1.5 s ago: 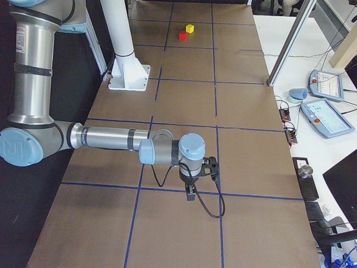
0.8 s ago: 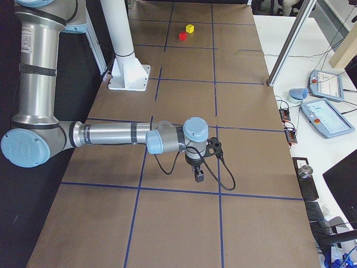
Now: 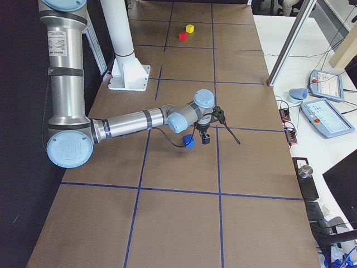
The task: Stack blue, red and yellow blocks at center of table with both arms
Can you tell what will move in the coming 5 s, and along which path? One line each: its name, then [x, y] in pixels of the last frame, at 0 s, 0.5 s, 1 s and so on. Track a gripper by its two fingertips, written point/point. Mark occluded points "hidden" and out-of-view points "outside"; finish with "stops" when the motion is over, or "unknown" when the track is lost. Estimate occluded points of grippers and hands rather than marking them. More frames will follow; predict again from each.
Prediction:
blue block: [189, 141] [189, 141] [189, 141] [190, 135] [196, 113] [201, 95] [200, 88] [199, 80] [198, 77] stops
robot's right gripper: [198, 129]/[204, 143] [192, 129]/[197, 141] [185, 135]/[190, 147] [185, 138]/[189, 146] [192, 121]/[193, 129] [199, 91]/[199, 98] [202, 74]/[201, 80] [200, 74]/[199, 79] [196, 77]/[195, 81] [197, 71]/[196, 79] [207, 66]/[207, 75]

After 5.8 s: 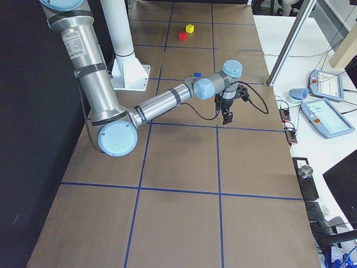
red block: [182, 36] [182, 36] [182, 36] [182, 36] [182, 36] [182, 36] [182, 36] [182, 36] [183, 36] [184, 38] [188, 47]
robot's left gripper: outside/[194, 4] outside/[199, 3] [204, 3]/[200, 7] [198, 14]/[194, 18] [192, 23]/[189, 27] [188, 29]/[185, 33] [185, 33]/[182, 37] [184, 36]/[180, 41] [184, 39]/[181, 43] [184, 39]/[182, 42] [189, 43]/[187, 47]
robot's right gripper: [218, 111]/[224, 124] [197, 155]/[205, 172] [184, 167]/[189, 186] stops

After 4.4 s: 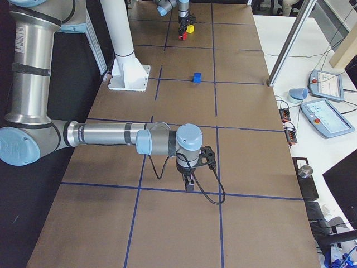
red block: [183, 36] [187, 46] [192, 55] [195, 64] [196, 70] stops
robot's left gripper: [184, 39]/[182, 42] [187, 42]/[186, 45] [192, 54]/[191, 58] [197, 66]/[196, 71] [197, 71]/[196, 76] [197, 72]/[196, 76] [197, 72]/[196, 77] stops

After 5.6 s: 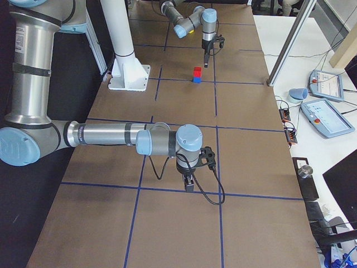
yellow block: [190, 28] [190, 28] [190, 28] [190, 28] [190, 28] [190, 28] [190, 28] [190, 28] [191, 33] [194, 41] [197, 50]
robot's left gripper: [207, 62]/[206, 68] [208, 45]/[205, 51] [204, 27]/[199, 32] [196, 23]/[190, 27] [194, 24]/[190, 28] [194, 25]/[189, 29] [192, 28]/[187, 32] [190, 30]/[186, 34] [190, 32]/[187, 34] [197, 34]/[195, 37] [198, 46]/[196, 50]

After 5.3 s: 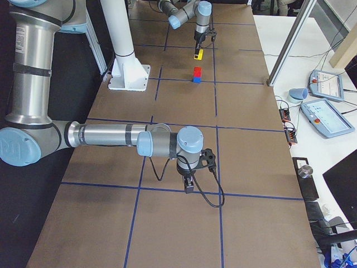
yellow block: [199, 54] [197, 62] [197, 65] stops
robot's left gripper: [197, 55]/[196, 59] [196, 63]/[195, 67] [197, 67]/[196, 71] [197, 67]/[196, 72] [197, 67]/[196, 71] [197, 67]/[197, 71] [197, 66]/[197, 72] [199, 62]/[198, 69] [203, 50]/[201, 57] [205, 32]/[202, 37] [203, 9]/[201, 14]

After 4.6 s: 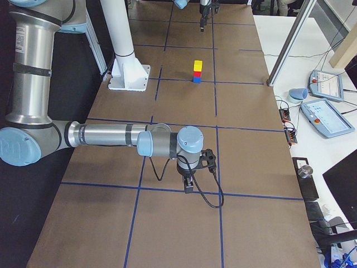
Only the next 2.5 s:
robot's left gripper: [205, 28]/[202, 33] [202, 6]/[200, 11] outside/[194, 2] stops

